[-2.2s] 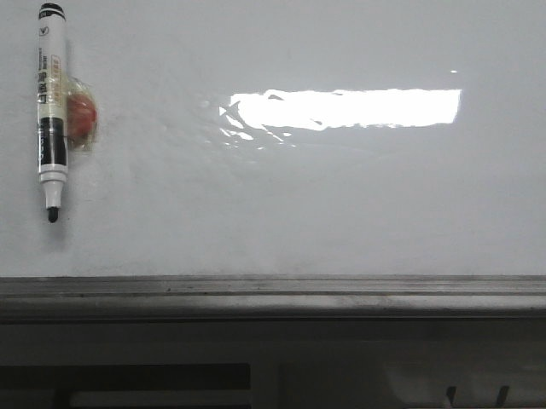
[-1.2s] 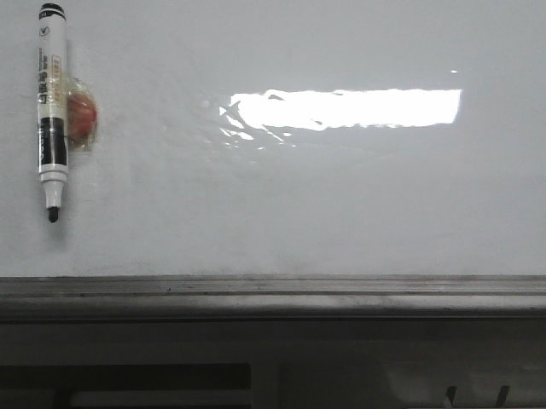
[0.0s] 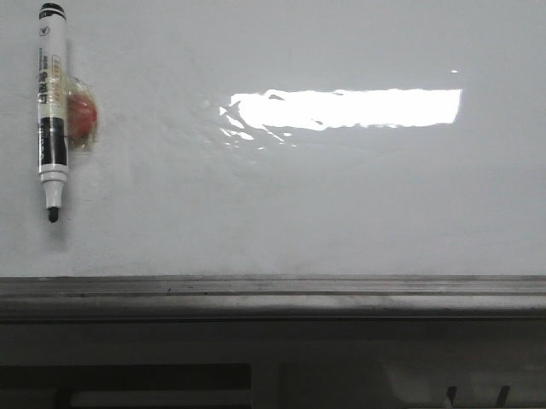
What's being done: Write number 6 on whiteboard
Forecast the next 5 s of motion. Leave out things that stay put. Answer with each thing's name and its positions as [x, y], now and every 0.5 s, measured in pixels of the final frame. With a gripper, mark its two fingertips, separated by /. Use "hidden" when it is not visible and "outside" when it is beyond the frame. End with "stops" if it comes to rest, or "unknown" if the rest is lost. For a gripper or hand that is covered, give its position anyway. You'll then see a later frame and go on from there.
whiteboard marker with taped red magnet: [55, 112] [55, 112] [55, 112] [55, 112] [55, 112] [55, 112] [58, 112] [67, 111] [101, 122] [149, 140] [171, 141]
left gripper: outside outside outside outside outside outside [89, 139]/[48, 141] [94, 145]/[72, 142] [103, 169]/[91, 153] [131, 204]/[118, 169] [154, 212]/[138, 170]
right gripper: outside outside outside outside outside outside outside outside outside [541, 119]/[544, 98] [235, 109]/[252, 72]

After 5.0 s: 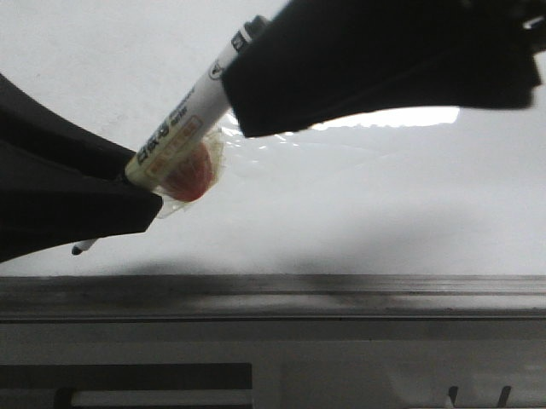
whiteboard marker with taped red magnet: [171, 141] [171, 141] [186, 102] [202, 62] [207, 93] [211, 142] [203, 114] [176, 97] [133, 123] [115, 133] [50, 104]
left gripper: [154, 212]/[138, 170] [154, 212]/[138, 170] outside outside outside outside outside outside [119, 204]/[96, 135] [130, 190]/[100, 146] [71, 149]/[47, 132]
right gripper: [235, 109]/[252, 72] [149, 155]/[175, 136] [173, 103]/[195, 93] [197, 51]/[216, 50] [203, 81]/[224, 81] [203, 131]/[229, 131] [197, 101]/[223, 100] [169, 81]/[198, 80] [122, 105]/[156, 104] [113, 122]/[149, 118] outside

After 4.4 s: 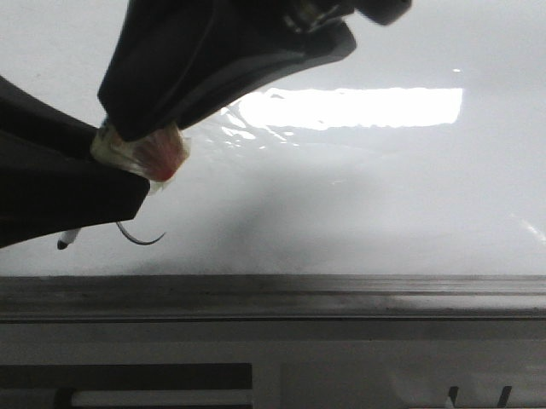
whiteboard marker with taped red magnet: [128, 139] [63, 110] [27, 95] [36, 101] stops
left gripper: [142, 199]/[111, 149] [82, 157]/[58, 135] [57, 129]/[29, 133] [84, 123]/[36, 149] [9, 26]/[0, 55] outside outside outside outside outside outside

